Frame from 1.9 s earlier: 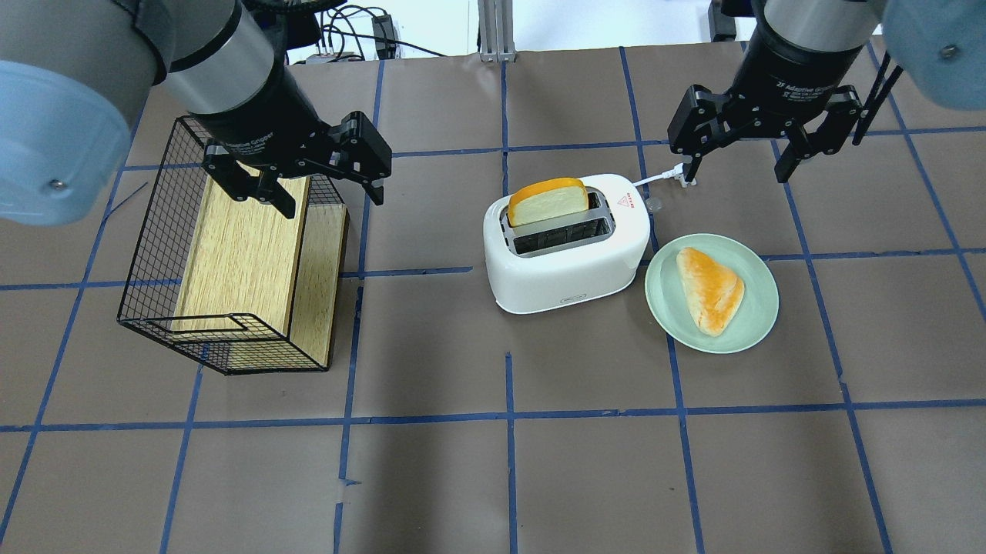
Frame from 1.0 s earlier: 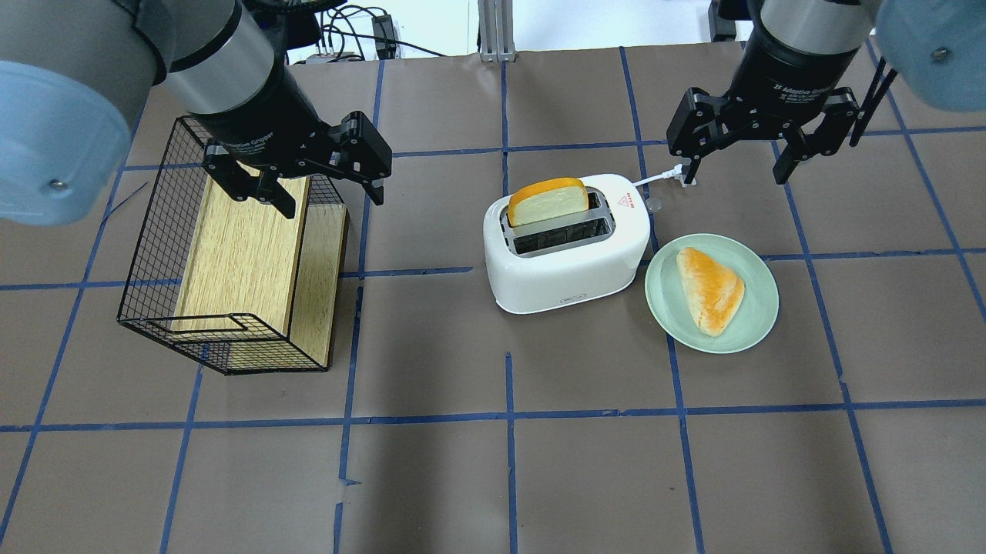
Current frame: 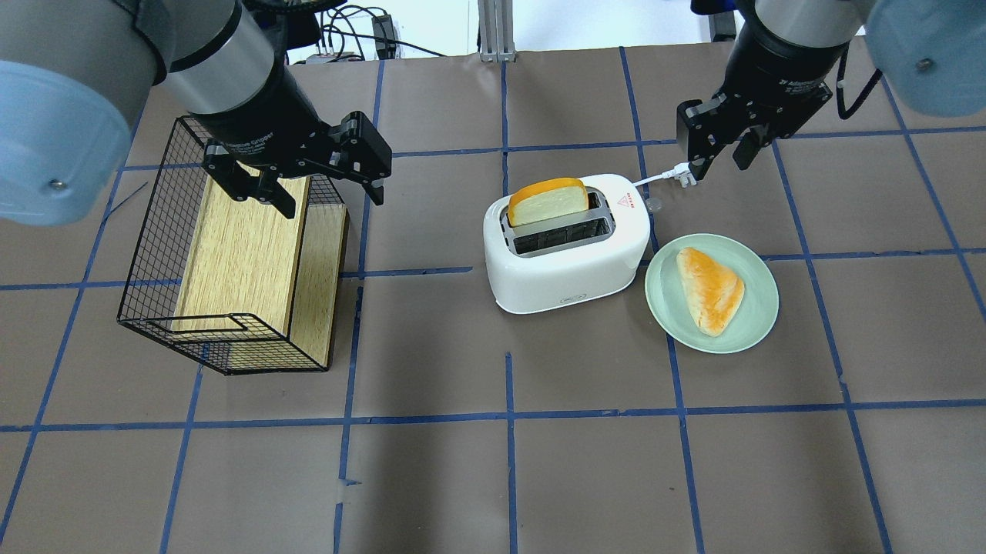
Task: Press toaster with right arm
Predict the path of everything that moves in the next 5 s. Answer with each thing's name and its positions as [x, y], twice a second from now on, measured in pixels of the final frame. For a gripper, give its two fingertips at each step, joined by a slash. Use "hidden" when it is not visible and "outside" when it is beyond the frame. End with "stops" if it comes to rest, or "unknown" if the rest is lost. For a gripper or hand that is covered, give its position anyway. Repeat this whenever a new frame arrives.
right gripper: [696, 175]/[743, 166] [692, 146]/[703, 148] [686, 157]/[694, 159] [679, 171]/[689, 174] [672, 186]/[683, 188] [666, 194]/[676, 195] [660, 205]/[671, 206] [657, 215]/[668, 216] [657, 221]/[667, 222] stops

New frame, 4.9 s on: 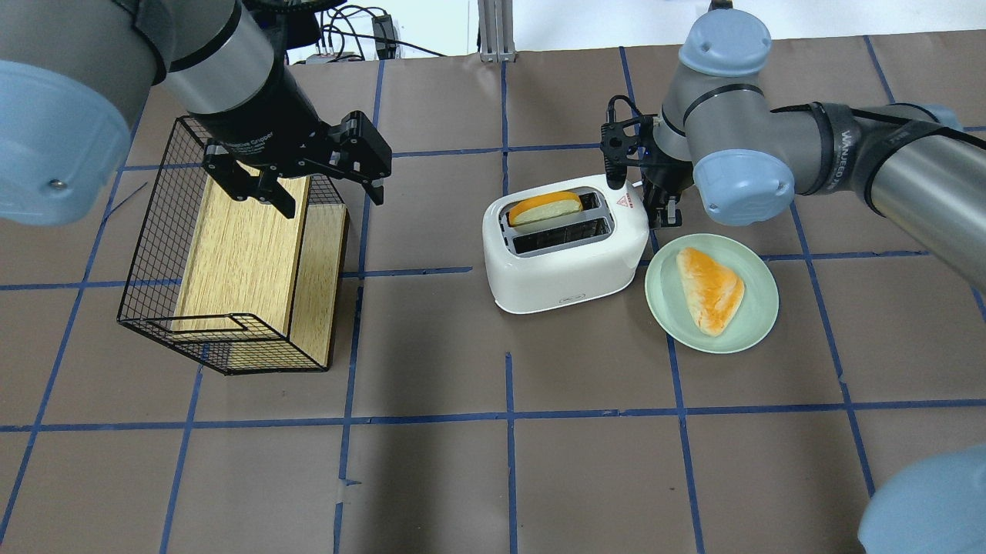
right gripper: [655, 225]/[666, 226] [655, 226]/[666, 227] [655, 225]/[666, 226] [657, 216]/[668, 218] [674, 192]/[684, 194] [690, 180]/[698, 183] [689, 189]/[706, 185] [680, 179]/[735, 160] [666, 164]/[750, 171] [664, 158]/[758, 174] [662, 158]/[758, 174]

